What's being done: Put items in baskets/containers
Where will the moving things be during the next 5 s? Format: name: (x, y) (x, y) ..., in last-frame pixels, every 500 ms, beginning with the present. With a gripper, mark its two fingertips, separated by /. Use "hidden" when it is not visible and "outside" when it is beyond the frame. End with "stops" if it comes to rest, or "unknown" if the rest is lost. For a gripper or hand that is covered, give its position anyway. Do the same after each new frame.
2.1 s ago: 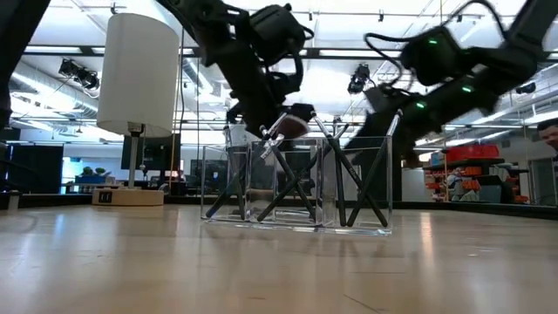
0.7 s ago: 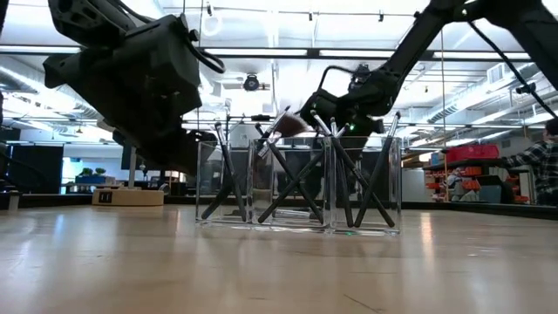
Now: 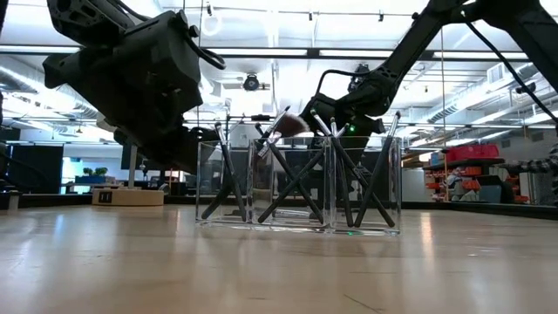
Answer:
slim black makeup brush: (303, 214) (303, 214) (303, 214) (303, 214) (303, 214) (303, 214) (303, 214) (313, 204) (329, 166) (329, 98) (326, 40)
robot's left gripper: (194, 168)/(196, 169) (195, 168)/(196, 169) (196, 168)/(197, 168) (196, 169)/(198, 169) (203, 168)/(204, 169) (212, 165)/(213, 166) (214, 164)/(215, 165) (215, 169)/(216, 169) (231, 163)/(233, 164) (244, 107)/(245, 107) (293, 41)/(302, 28)
robot's right gripper: (326, 214)/(329, 213) (326, 220)/(327, 220) (327, 215)/(330, 215) (321, 212)/(324, 211) (311, 216)/(316, 215) (310, 214)/(311, 213) (304, 227)/(304, 227) (303, 217)/(303, 217) (315, 150)/(315, 151) (314, 101)/(314, 101) (312, 13)/(311, 13)

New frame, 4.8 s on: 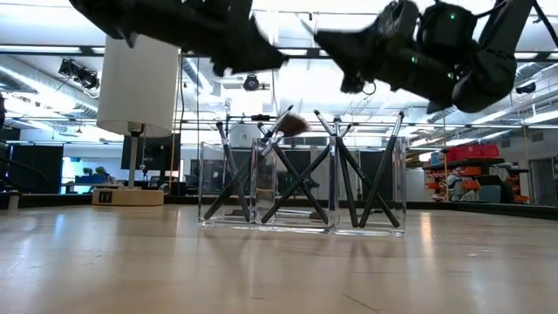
slim black makeup brush: (329, 50) (323, 26) (320, 31) (320, 31) (298, 30) (253, 39) (230, 111) (223, 145) (220, 159) (216, 154) (216, 154)
robot's left gripper: (278, 67)/(285, 62) (304, 21)/(310, 6) (304, 10)/outside (307, 8)/(308, 6) (296, 10)/(296, 9) (240, 7)/(239, 6) (240, 76)/(240, 74) (240, 103)/(239, 100) (244, 111)/(243, 101) (237, 31)/(234, 16) (199, 118)/(205, 117)
robot's right gripper: (316, 38)/(316, 39) (311, 6)/(311, 7) (311, 21)/(311, 22) (311, 22)/(311, 23) (313, 45)/(309, 53) (327, 50)/(320, 63) (326, 52)/(320, 64) (326, 52)/(320, 65) (326, 52)/(320, 65) (322, 69)/(318, 81) (329, 137)/(334, 146)

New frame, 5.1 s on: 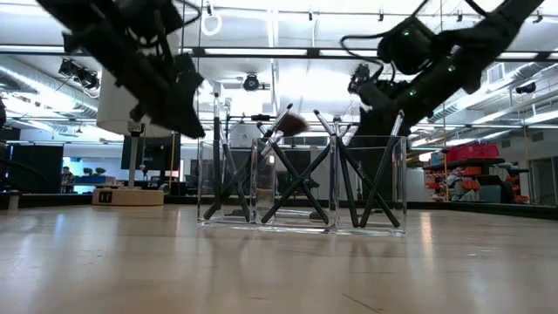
wide dark-bristled makeup brush: (349, 214) (349, 214) (349, 214) (349, 214) (349, 214) (349, 213) (343, 197) (319, 111) (327, 15) (349, 5) (349, 52)
robot's left gripper: (196, 133)/(202, 132) (194, 149)/(201, 147) (196, 147)/(202, 145) (201, 140)/(208, 137) (202, 139)/(208, 136) (203, 138)/(209, 135) (203, 137)/(210, 134) (223, 87)/(227, 81) (278, 66)/(282, 59) (351, 40)/(360, 23) (362, 28)/(365, 19)
robot's right gripper: (340, 152)/(347, 159) (361, 181)/(384, 186) (358, 216)/(376, 218) (351, 219)/(358, 219) (337, 211)/(348, 213) (341, 227)/(346, 226) (339, 216)/(339, 216) (305, 117)/(305, 117) outside outside outside

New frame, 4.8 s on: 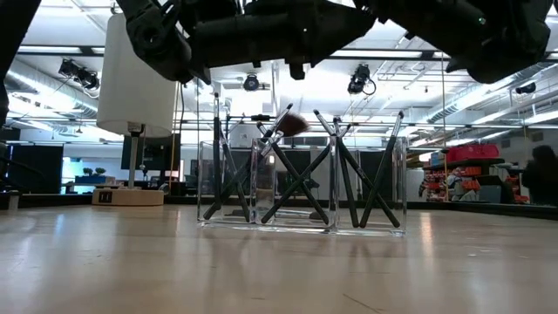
wide dark-bristled makeup brush: (364, 9) (325, 117) (312, 154) stops
fine-tipped black makeup brush: (240, 213) (240, 213) (240, 213) (240, 213) (240, 213) (240, 213) (240, 213) (240, 213) (240, 213) (240, 213) (223, 213)
robot's left gripper: (360, 30)/(366, 17) (364, 37)/(365, 37) (347, 36)/(348, 36) (253, 92)/(253, 92) (242, 99)/(242, 99) (242, 100)/(242, 99) (242, 100)/(242, 100) (229, 139)/(230, 139) (233, 182)/(248, 178) (234, 210)/(242, 211) (225, 223)/(229, 224)
robot's right gripper: outside outside outside (386, 123)/(386, 123) (366, 148)/(366, 149) (350, 109)/(350, 110) (346, 84)/(346, 84) (369, 136)/(369, 136) stops

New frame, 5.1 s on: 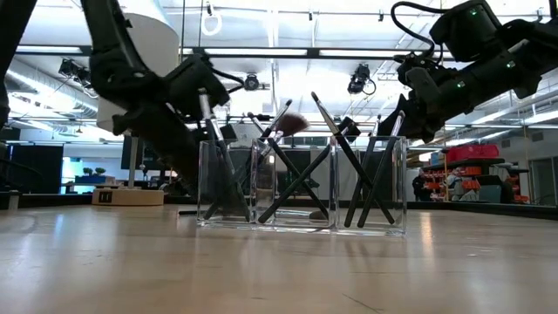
fine-tipped black makeup brush: (220, 213) (220, 213) (220, 213) (230, 172) (240, 122) (249, 52) (259, 42) (272, 43) (289, 54) (323, 50) (382, 23)
robot's left gripper: (226, 222)/(232, 223) (222, 220)/(229, 221) (227, 225)/(227, 226) (241, 190)/(242, 190) (252, 118)/(252, 118) (264, 38)/(264, 37) (277, 30)/(278, 29) (290, 32)/(290, 31) (290, 34)/(290, 31) (285, 70)/(290, 59) (238, 81)/(245, 76)
robot's right gripper: (368, 137)/(368, 137) (366, 134)/(367, 134) (365, 130)/(365, 130) (364, 125)/(364, 125) (361, 120)/(361, 120) (351, 88)/(351, 91) (308, 55)/(308, 67) (295, 25)/(295, 34) (295, 24)/(295, 25) (334, 26)/(334, 26) outside

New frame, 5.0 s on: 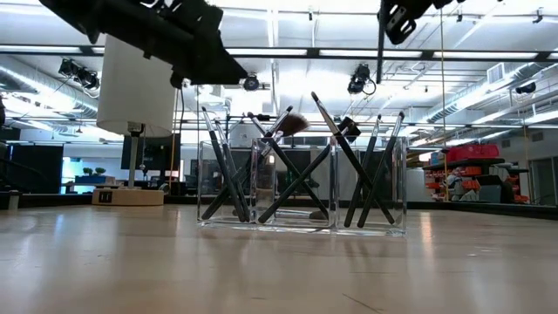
fine-tipped black makeup brush: (382, 23) (368, 135) (375, 149) (378, 161) (364, 161) stops
robot's left gripper: (238, 81)/(245, 76) (232, 94)/(240, 89) (232, 93)/(240, 87) (233, 93)/(240, 87) (235, 92)/(242, 86) (211, 140)/(212, 138) (220, 193)/(214, 193) (245, 209)/(238, 211) (260, 215)/(253, 218) (281, 220)/(274, 222) (272, 230)/(269, 231)
robot's right gripper: outside (354, 70)/(353, 71) (357, 65)/(356, 67) (360, 68)/(349, 82) (378, 23)/(363, 43) (386, 86)/(377, 102) (384, 78)/(375, 95) (379, 77)/(372, 93) (377, 72)/(371, 89) (376, 66)/(369, 85) (376, 66)/(369, 85)

